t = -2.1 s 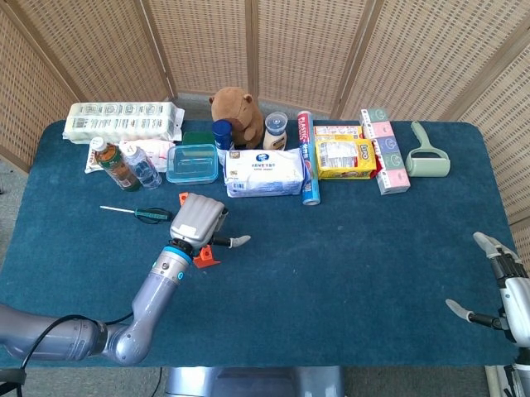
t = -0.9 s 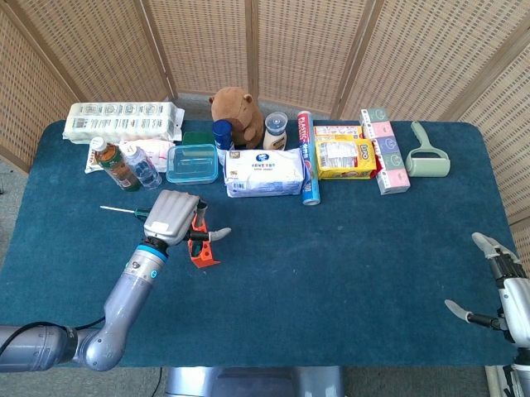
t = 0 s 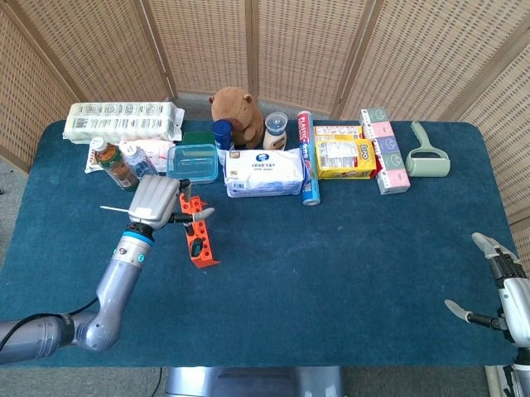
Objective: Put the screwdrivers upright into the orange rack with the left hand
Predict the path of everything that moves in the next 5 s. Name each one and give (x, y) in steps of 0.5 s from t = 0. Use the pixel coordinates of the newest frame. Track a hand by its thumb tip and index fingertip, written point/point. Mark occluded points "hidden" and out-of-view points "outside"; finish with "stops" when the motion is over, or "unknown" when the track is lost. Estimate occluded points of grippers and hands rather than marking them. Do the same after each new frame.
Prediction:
left robot hand: (214, 209)/(188, 198) (220, 216)/(201, 191) (220, 212)/(201, 182) (225, 215)/(208, 184) (227, 219)/(210, 189) (224, 216)/(208, 185) (169, 221)/(174, 175) (135, 225)/(148, 173) (123, 227)/(135, 187) (130, 226)/(141, 199) (141, 226)/(152, 202)

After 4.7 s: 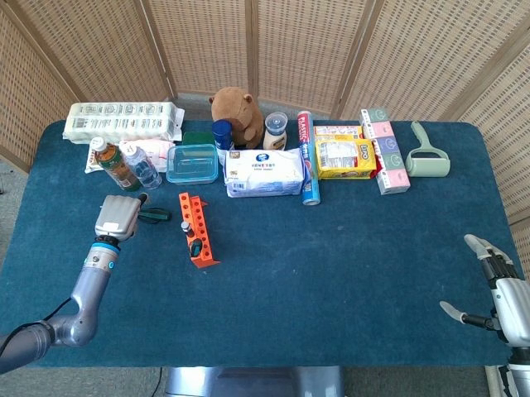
long green-handled screwdriver: (139, 213) (139, 213) (139, 213) (139, 213) (139, 213) (139, 211) (138, 209) (134, 202) (129, 197) (135, 194) (148, 192)
left robot hand: (137, 225)/(147, 201) (144, 227)/(156, 203) (148, 225)/(159, 204) (155, 223)/(165, 206) (160, 222)/(168, 207) (157, 220)/(165, 208) (153, 217)/(160, 205) (138, 210)/(147, 193) (124, 203)/(135, 184) (126, 199)/(138, 181) (138, 197)/(150, 179)

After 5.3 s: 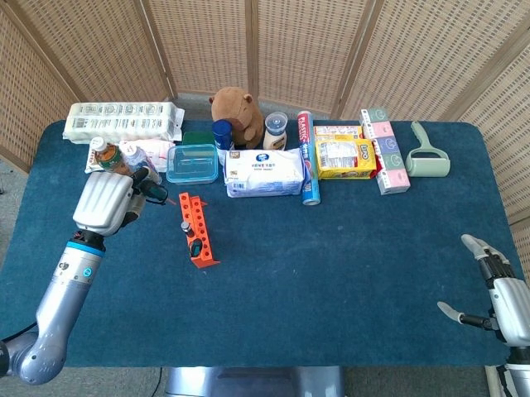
long green-handled screwdriver: (155, 192) (161, 193) (166, 194) (170, 195) (171, 197) (173, 197) (173, 197) (172, 200) (174, 202) (178, 198) (178, 195)
left robot hand: (144, 196)/(155, 179) (150, 197)/(162, 179) (155, 197)/(166, 179) (159, 199)/(172, 180) (161, 201)/(173, 183) (162, 200)/(174, 182) (163, 200)/(174, 182) (162, 202)/(173, 184) (165, 205)/(174, 181) (168, 203)/(179, 172) (154, 203)/(164, 164)

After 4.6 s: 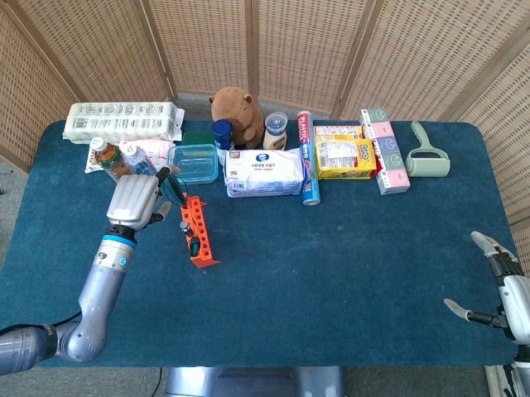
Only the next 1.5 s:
left robot hand: (169, 203)/(180, 170) (150, 203)/(160, 163) (125, 225)/(132, 168) (96, 250)/(98, 189)

